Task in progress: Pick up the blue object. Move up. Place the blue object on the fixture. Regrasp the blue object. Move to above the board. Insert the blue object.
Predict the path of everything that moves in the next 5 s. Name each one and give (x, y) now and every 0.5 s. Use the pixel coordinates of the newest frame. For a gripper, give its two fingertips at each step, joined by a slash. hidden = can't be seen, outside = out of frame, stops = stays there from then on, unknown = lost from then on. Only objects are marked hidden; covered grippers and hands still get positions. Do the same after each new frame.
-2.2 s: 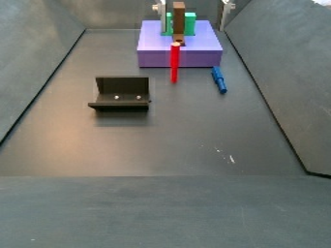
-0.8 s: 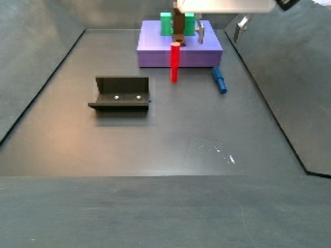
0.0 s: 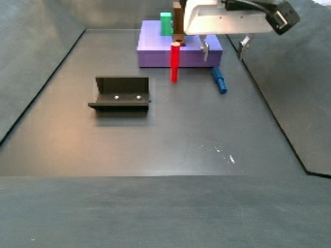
blue peg: (219, 79) (219, 79) (219, 79) (219, 79) (218, 79) (218, 78) (217, 79) (216, 80) (218, 78) (220, 69) (222, 62)
gripper: (205, 59)/(236, 58) (205, 65)/(235, 63) (201, 69)/(231, 69) (198, 71)/(227, 72) (199, 74)/(229, 75) (207, 74)/(221, 74) (206, 72)/(219, 73) (205, 74)/(219, 75) (207, 73)/(221, 74) (210, 57)/(224, 58) (210, 58)/(224, 59)

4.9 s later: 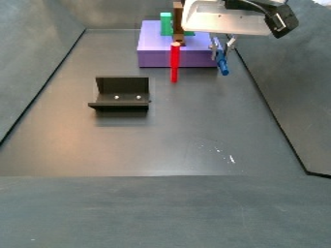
blue peg: (222, 62) (222, 62) (222, 63) (222, 63) (223, 64) (224, 65) (219, 63) (204, 54) (189, 45) (174, 45) (159, 51)
gripper: (210, 58)/(224, 59) (210, 58)/(224, 59) (210, 58)/(225, 59) (210, 59)/(225, 60) (211, 59)/(225, 60) (211, 60)/(225, 61) (211, 63)/(226, 64) (197, 48)/(213, 50) (179, 37)/(196, 39) (164, 35)/(183, 37) (148, 36)/(166, 37)

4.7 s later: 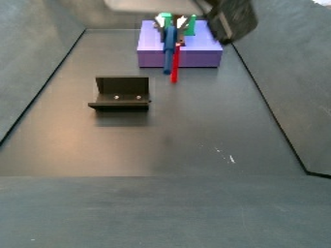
blue peg: (169, 49) (152, 52) (135, 60) (124, 74) (120, 81) stops
gripper: (158, 38)/(177, 40) (142, 35)/(160, 36) (126, 48)/(143, 51) (117, 58)/(134, 60) (111, 66)/(127, 69) (112, 67)/(128, 70) (97, 58)/(134, 64) (75, 42)/(116, 47) (63, 44)/(105, 49) (60, 47)/(104, 50) (67, 48)/(111, 51)

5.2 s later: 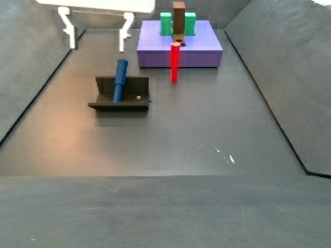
blue peg: (121, 80) (121, 80) (121, 80) (121, 79) (122, 79) (122, 79) (121, 77) (117, 57) (107, 11) hidden hidden
gripper: (76, 48)/(120, 52) (94, 51)/(134, 56) (101, 61)/(139, 65) (105, 69)/(142, 73) (117, 70)/(134, 72) (114, 67)/(130, 69) (112, 64)/(129, 66) (114, 65)/(131, 67) outside outside outside

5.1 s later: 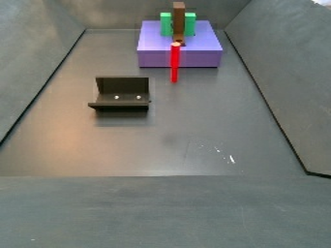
blue peg: hidden hidden hidden (182, 1) (177, 11) (171, 7) (159, 1) hidden (178, 4) (177, 8) (174, 9)

